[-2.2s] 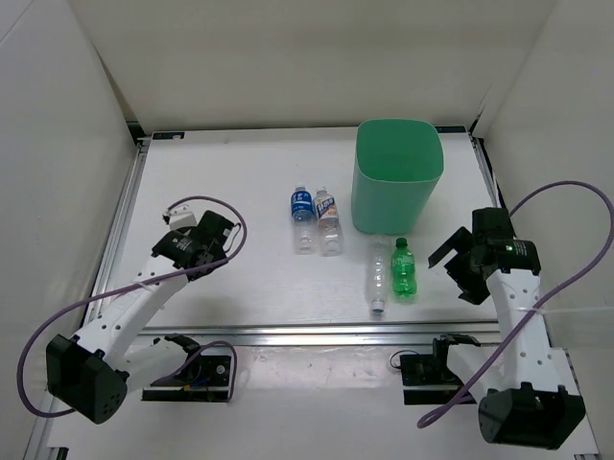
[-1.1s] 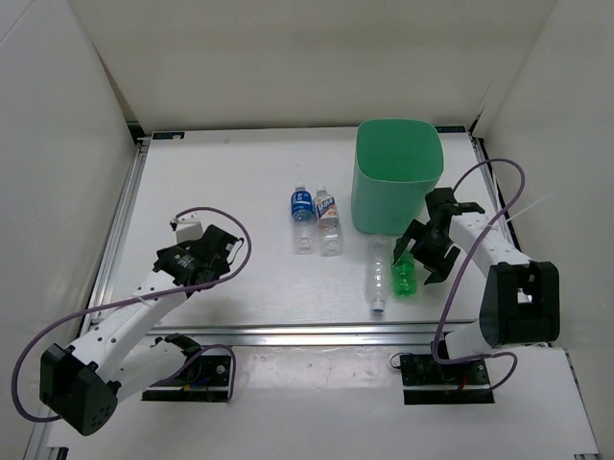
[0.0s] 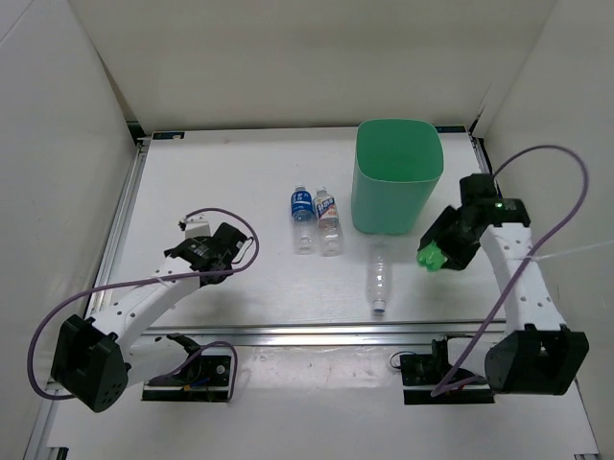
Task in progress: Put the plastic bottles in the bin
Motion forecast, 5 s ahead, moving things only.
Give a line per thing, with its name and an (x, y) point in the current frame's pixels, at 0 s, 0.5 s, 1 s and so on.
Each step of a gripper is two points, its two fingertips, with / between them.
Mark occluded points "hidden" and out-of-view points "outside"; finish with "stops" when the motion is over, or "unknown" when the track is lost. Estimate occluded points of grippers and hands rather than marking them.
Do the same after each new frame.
green plastic bottle: (443, 242) (451, 156) (394, 169) hidden hidden hidden hidden hidden hidden hidden hidden
clear unlabelled bottle: (380, 275) (380, 275) (380, 275) (380, 275) (380, 275) (385, 277) (392, 272) (397, 235) (400, 157) hidden (372, 171)
robot's left gripper: (180, 280)/(212, 270) (181, 283)/(213, 273) (182, 268)/(211, 259) (183, 267)/(212, 256) (193, 265)/(223, 255) (194, 267)/(224, 258) (194, 268)/(224, 260) (198, 264)/(228, 257) (222, 243)/(254, 236) (273, 207)/(304, 201) (285, 220)/(313, 214)
robot's right gripper: (422, 249)/(442, 266) (426, 135)/(445, 153) (395, 129)/(420, 152) (407, 176)/(437, 195) (386, 274)/(419, 281) (375, 271)/(402, 276) (375, 284)/(396, 288) (390, 198)/(413, 204) (385, 115)/(414, 126) (391, 138)/(425, 152) (398, 151)/(434, 164)

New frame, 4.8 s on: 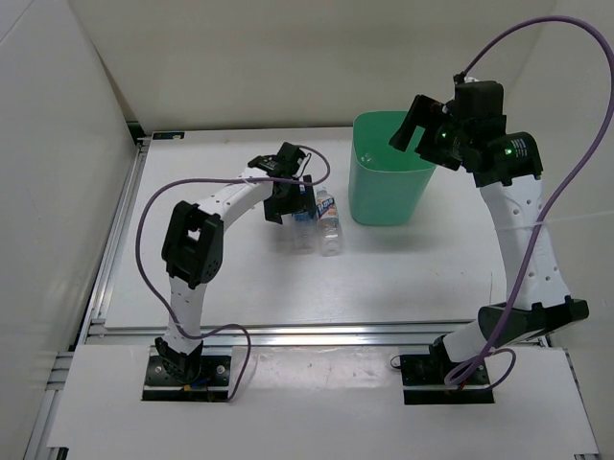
bottle with blue label: (303, 219) (300, 220) (302, 184) (335, 92) (375, 128) (390, 164) stops
bottle with orange and white label: (328, 221) (328, 221) (328, 221) (328, 221) (328, 221) (328, 221) (328, 221) (328, 221) (325, 225) (330, 137) (357, 82)
robot's left gripper: (282, 221)/(311, 216) (288, 223)/(310, 219) (291, 196)/(309, 191) (322, 92)/(338, 83) (371, 119)/(389, 112) (310, 141)/(336, 132) (294, 206)/(320, 199) (304, 211)/(330, 205) (320, 225)/(341, 219) (299, 157)/(317, 147) (354, 83)/(367, 71)
robot's right gripper: (393, 140)/(428, 154) (406, 152)/(442, 164) (403, 165)/(439, 176) (404, 165)/(441, 177) (413, 175)/(450, 187) (409, 176)/(445, 187) (402, 175)/(438, 186) (401, 180)/(437, 189) (402, 186)/(437, 195) stops

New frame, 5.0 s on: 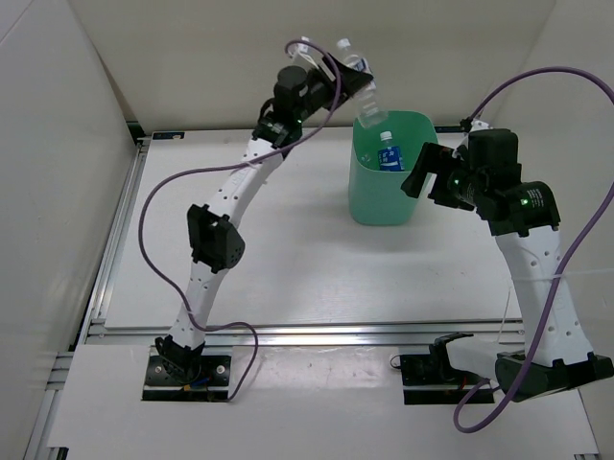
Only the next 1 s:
bottle with orange and white label: (361, 84) (394, 141) (401, 156)
robot's left gripper: (358, 88)/(371, 76) (366, 125)/(388, 113) (271, 170)/(299, 159)

